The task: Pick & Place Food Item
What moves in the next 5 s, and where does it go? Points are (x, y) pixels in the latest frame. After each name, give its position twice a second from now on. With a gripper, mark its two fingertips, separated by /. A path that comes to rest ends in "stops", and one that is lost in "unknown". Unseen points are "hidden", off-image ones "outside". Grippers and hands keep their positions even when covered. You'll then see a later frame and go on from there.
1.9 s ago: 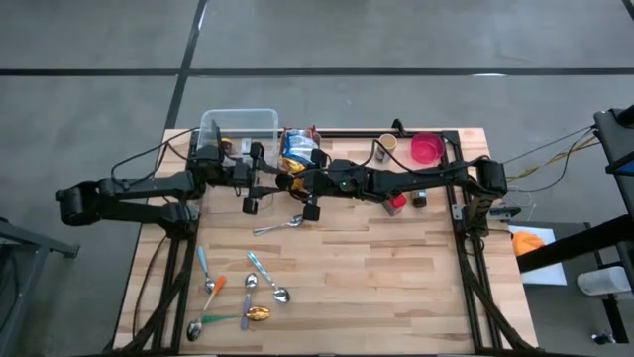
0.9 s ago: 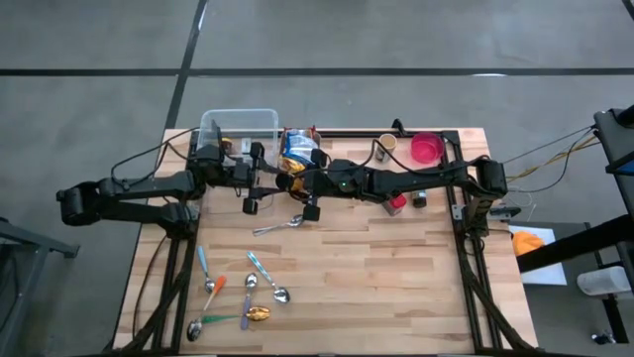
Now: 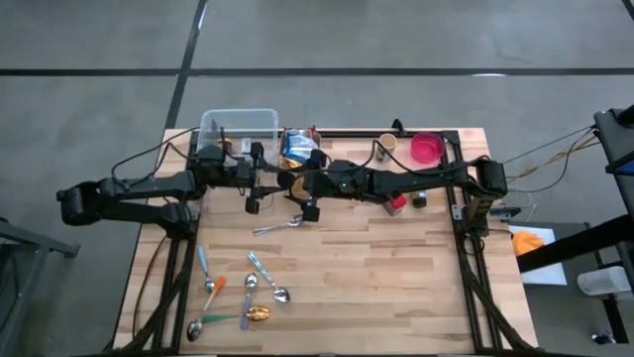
dark-capped brown spice jar: (293, 184) (293, 184) (293, 180) (287, 164) (265, 139) (247, 137) (230, 135) (231, 137) (231, 138) stops
robot's left gripper: (288, 174)/(287, 188) (288, 173)/(287, 187) (287, 167)/(288, 181) (283, 152)/(287, 165) (252, 122)/(263, 131) (233, 119)/(245, 124) (224, 126)/(236, 129) (230, 132)/(242, 134) (230, 131)/(245, 133) (227, 131)/(248, 134) (230, 129)/(251, 132)
robot's right gripper: (284, 195)/(288, 172) (284, 196)/(288, 171) (288, 192)/(294, 167) (297, 186)/(306, 162) (306, 174)/(318, 153) stops

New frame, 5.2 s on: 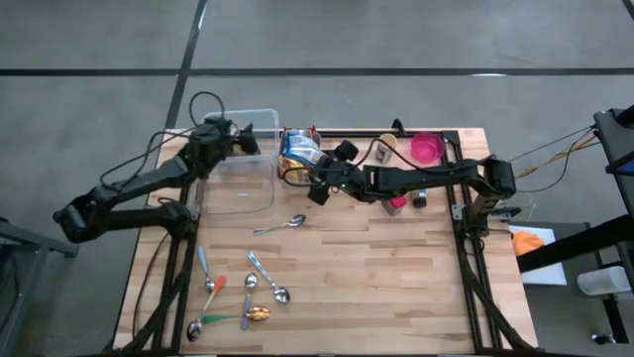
robot's left gripper: (233, 121)/(252, 125) (246, 126)/(255, 140) stops
robot's right gripper: (308, 171)/(322, 152) (331, 150)/(349, 136) (362, 133)/(382, 125) (372, 139)/(393, 132) (378, 144)/(398, 138) (375, 143)/(395, 138) (375, 151)/(395, 144) (375, 151)/(392, 146) (376, 151)/(391, 146) (376, 150)/(391, 146) (372, 147)/(386, 142)

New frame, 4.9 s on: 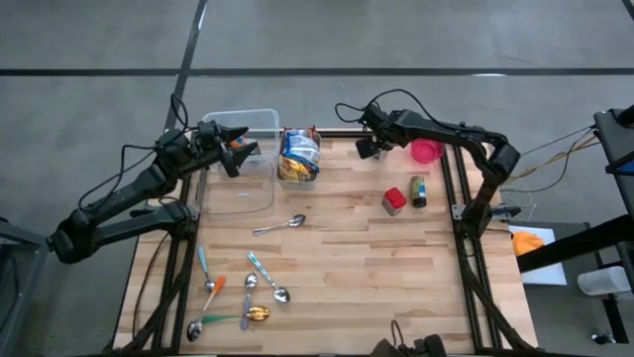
tan-lidded jar with white label: (381, 146) (367, 143) (340, 158) (313, 173) (305, 174) (299, 174) (291, 174) stops
robot's left gripper: (249, 129)/(257, 144) (249, 129)/(257, 144) (249, 131)/(258, 147) (263, 152)/(263, 177) (282, 163)/(278, 187) (287, 166)/(283, 191) stops
robot's right gripper: (373, 148)/(388, 143) (357, 153)/(370, 145) (323, 171)/(332, 157) (308, 180)/(313, 163) (305, 184)/(308, 166) (302, 182)/(306, 164) (289, 182)/(293, 164) stops

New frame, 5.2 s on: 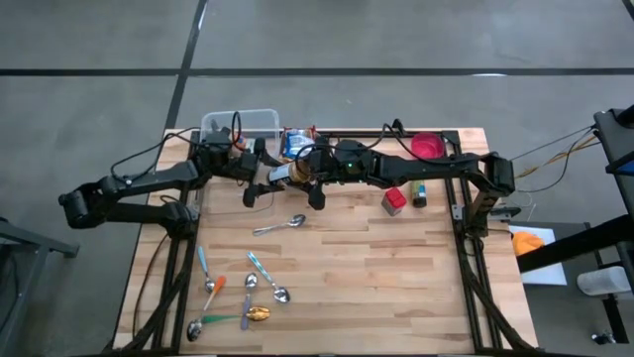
tan-lidded jar with white label: (287, 174) (288, 174) (288, 174) (289, 173) (290, 173) (290, 173) (290, 173) (290, 173) (290, 170) (266, 135) (253, 130)
robot's left gripper: (288, 169)/(284, 190) (288, 169)/(285, 187) (288, 170)/(285, 188) (288, 170)/(285, 187) (288, 169)/(286, 187) (288, 170)/(285, 187) (288, 170)/(285, 187) (288, 169)/(285, 187) (287, 166)/(286, 183) (258, 133)/(269, 147) (231, 127)/(246, 134)
robot's right gripper: (288, 183)/(291, 165) (288, 184)/(291, 166) (288, 184)/(291, 166) (288, 187)/(292, 164) (289, 180)/(296, 157) (291, 185)/(296, 161) (309, 188)/(314, 165) (331, 198)/(336, 175) stops

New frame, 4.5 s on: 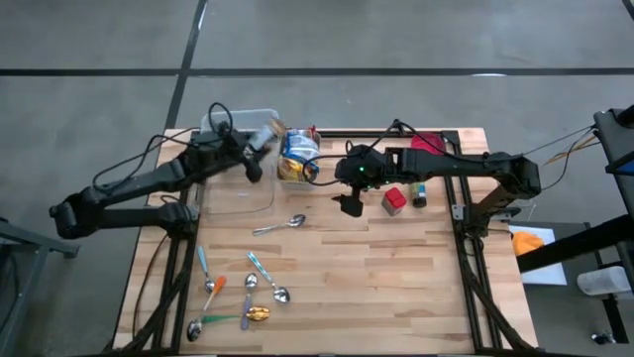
tan-lidded jar with white label: (266, 135) (253, 130) (240, 125) (248, 131) (261, 150) stops
robot's left gripper: (258, 133)/(269, 147) (231, 127)/(246, 134) (229, 133)/(244, 139) (236, 135)/(250, 140) (232, 134)/(254, 140) (232, 132)/(254, 139) (234, 118)/(257, 126) (257, 130)/(267, 153) (267, 147)/(267, 178) stops
robot's right gripper: (333, 199)/(338, 176) (332, 199)/(337, 176) (332, 198)/(336, 176) (332, 198)/(336, 176) (331, 198)/(336, 176) (331, 198)/(335, 175) (331, 187)/(341, 166) (348, 174)/(364, 158) (386, 166)/(408, 158) (410, 179)/(432, 174) (412, 186)/(434, 181)

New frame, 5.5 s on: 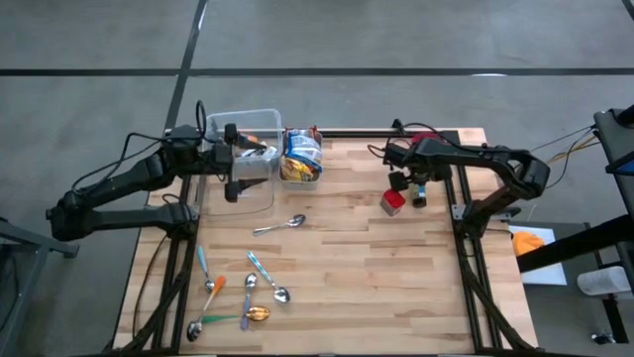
black-capped green herb jar: (418, 191) (418, 191) (418, 191) (418, 191) (418, 190) (404, 184) (370, 169) (343, 161) (330, 162) (311, 164) (291, 167)
robot's left gripper: (267, 148)/(267, 179) (267, 148)/(267, 179) (267, 148)/(267, 179) (267, 148)/(267, 179) (267, 148)/(267, 179) (267, 148)/(267, 179) (267, 148)/(267, 179) (276, 153)/(276, 182) (297, 155)/(297, 182) stops
robot's right gripper: (408, 185)/(430, 180) (407, 186)/(428, 184) (406, 190)/(427, 189) (409, 189)/(421, 188) (411, 189)/(419, 188) (408, 173)/(416, 172) (373, 151)/(379, 147) (335, 162)/(337, 154) (325, 166)/(327, 157) (306, 169)/(307, 160) (288, 169)/(289, 159)

